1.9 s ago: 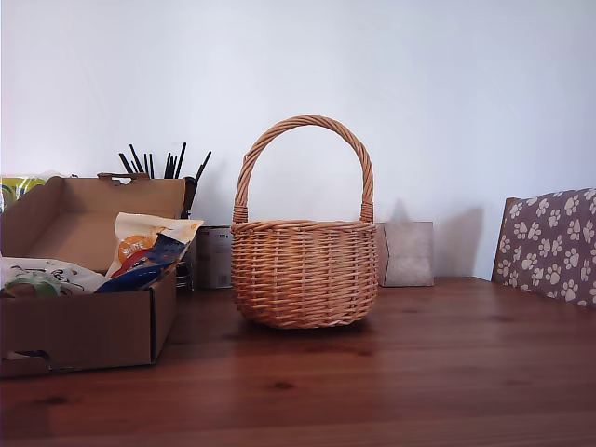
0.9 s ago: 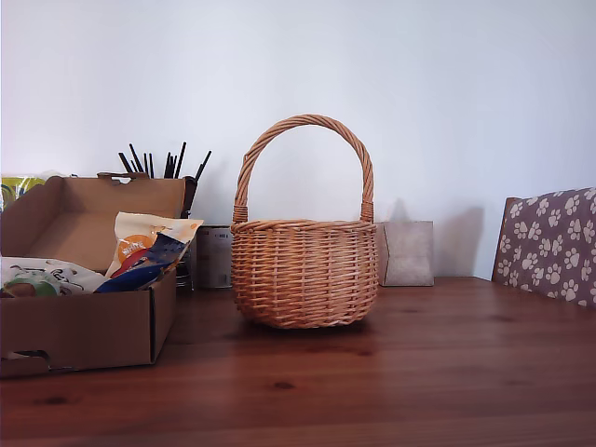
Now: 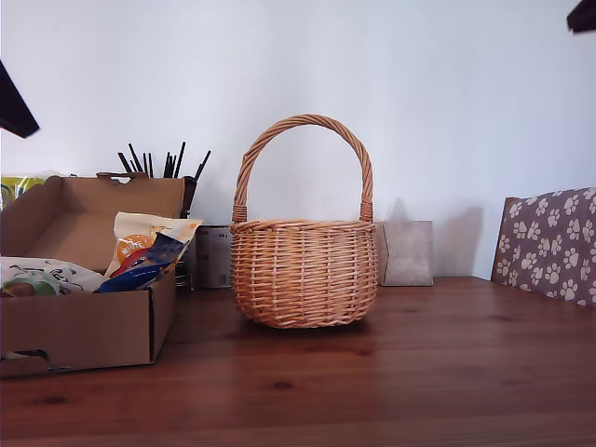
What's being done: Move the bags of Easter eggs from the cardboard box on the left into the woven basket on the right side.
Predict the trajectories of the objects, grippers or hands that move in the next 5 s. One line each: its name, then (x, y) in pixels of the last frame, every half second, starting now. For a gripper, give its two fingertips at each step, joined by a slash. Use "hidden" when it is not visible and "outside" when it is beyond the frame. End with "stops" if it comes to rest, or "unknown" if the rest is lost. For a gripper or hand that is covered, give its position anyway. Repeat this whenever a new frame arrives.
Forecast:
white and green chocolate egg bag: (47, 283) (47, 286) (48, 290) (48, 295) (48, 286) (99, 204) (240, 84) (322, 104) (304, 188) hidden hidden
left gripper: (0, 144)/(34, 133) (0, 204)/(42, 197) (0, 264)/(51, 261) (8, 307)/(48, 306) (23, 300)/(40, 297) (84, 203)/(96, 199) (232, 77)/(237, 72) (318, 102)/(324, 96) (304, 190)/(308, 185) (280, 192)/(307, 191) (271, 191)/(292, 190)
right gripper: (571, 32)/(567, 20) (566, 35)/(562, 23) (562, 37)/(557, 25) (559, 39)/(554, 27) stops

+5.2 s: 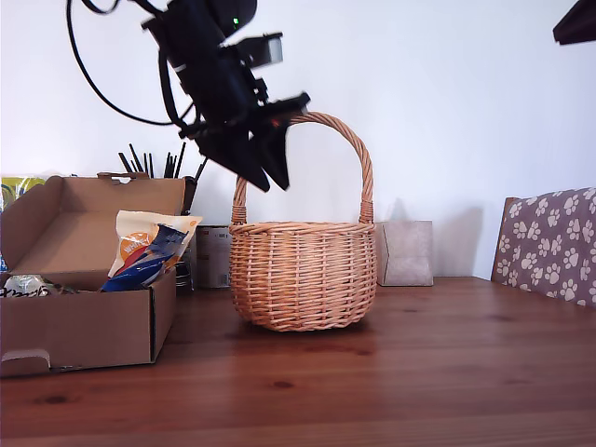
blue and green chocolate egg bag: (141, 274) (141, 274) (141, 274) (141, 274) (141, 274) (141, 274) (140, 275) (140, 277) (139, 277) (123, 280) (115, 233)
left gripper: (267, 190)/(286, 189) (244, 129)/(250, 124) (165, 166)/(172, 160) (134, 202)/(142, 196) (137, 260)/(144, 254) (134, 273)/(141, 267) (137, 282)/(150, 273) (126, 311)/(153, 298) (130, 315)/(154, 302) (114, 305)/(125, 298) (113, 245)/(121, 239)
right gripper: (558, 44)/(553, 32) (549, 71)/(545, 59) stops

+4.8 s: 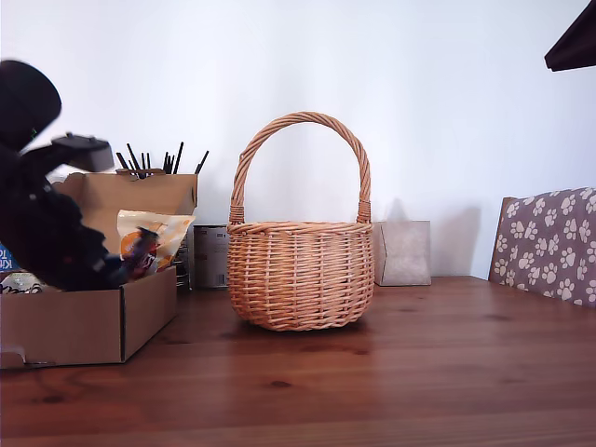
blue and green chocolate egg bag: (114, 279) (117, 186) (234, 105) (287, 128) (289, 189) (276, 221) (271, 225) (266, 227) stops
left gripper: (105, 298)/(115, 292) (120, 193)/(128, 185) (233, 113)/(240, 104) (285, 137)/(291, 130) (288, 197)/(294, 192) (278, 210)/(298, 210) (279, 154)/(307, 157) (252, 100)/(265, 97) (172, 108)/(179, 102) (85, 145)/(92, 140) (34, 189)/(62, 190)
right gripper: (549, 71)/(545, 59) (549, 71)/(545, 59) (547, 69)/(543, 57) (524, 49)/(520, 35) (517, 35)/(513, 20) stops

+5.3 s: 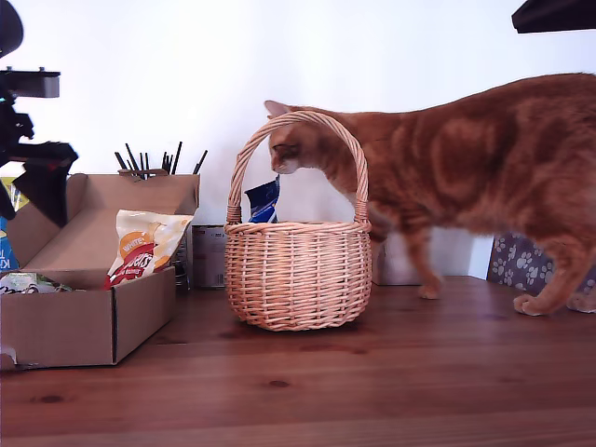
white chocolate egg bag with black lettering: (28, 299) (28, 299) (28, 299) (29, 302) (31, 299) (37, 250) (50, 141) (145, 111) (208, 115) (249, 142) (291, 170)
left gripper: (11, 220)/(62, 226) (10, 260)/(69, 264) (5, 291)/(64, 298) (12, 300)/(58, 304) (26, 299)/(47, 298) (34, 243)/(48, 241) (39, 129)/(55, 125) (138, 105)/(151, 98) (198, 108)/(215, 102) (233, 131)/(257, 126) (268, 153)/(299, 150)

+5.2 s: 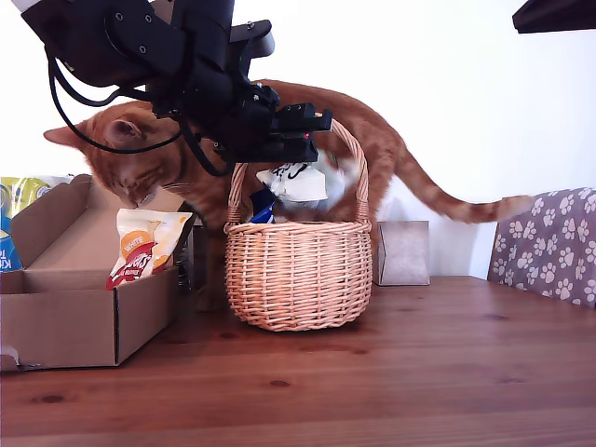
white chocolate egg bag with black lettering: (307, 181) (311, 204) (315, 223) stops
red and cream Maltesers bag: (144, 252) (145, 253) (146, 253) (146, 254) (147, 255) (148, 258) (142, 258) (132, 258) (126, 258) (129, 261) (131, 262)
left gripper: (282, 162)/(316, 159) (249, 114)/(267, 111) (205, 88)/(212, 84) (143, 144)/(153, 139) (158, 179)/(184, 177) (166, 210)/(213, 215) (132, 231)/(183, 241) (103, 243)/(147, 250) (114, 247)/(155, 248) (78, 264)/(121, 265) (72, 282)/(114, 282)

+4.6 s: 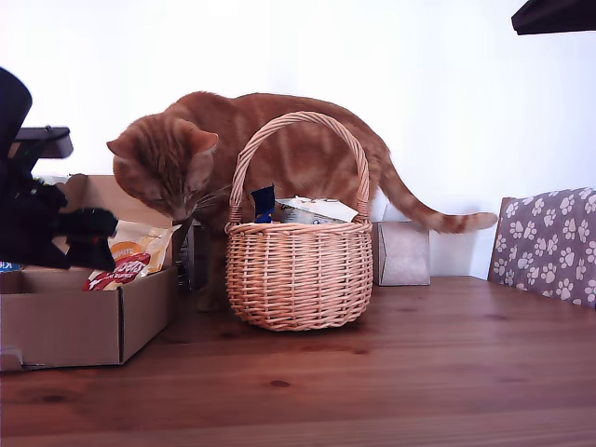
red and cream Maltesers bag: (129, 262) (132, 262) (134, 263) (139, 266) (134, 272) (117, 242) (173, 160) (264, 139) (304, 157) (303, 174) (301, 193)
left gripper: (68, 268)/(112, 270) (73, 285)/(115, 285) (78, 302)/(119, 301) (96, 312)/(139, 307) (104, 309)/(124, 303) (112, 269)/(121, 264) (178, 185)/(186, 180) (270, 164)/(278, 159) (306, 183)/(318, 178) (295, 200)/(315, 197) (274, 226)/(312, 225)

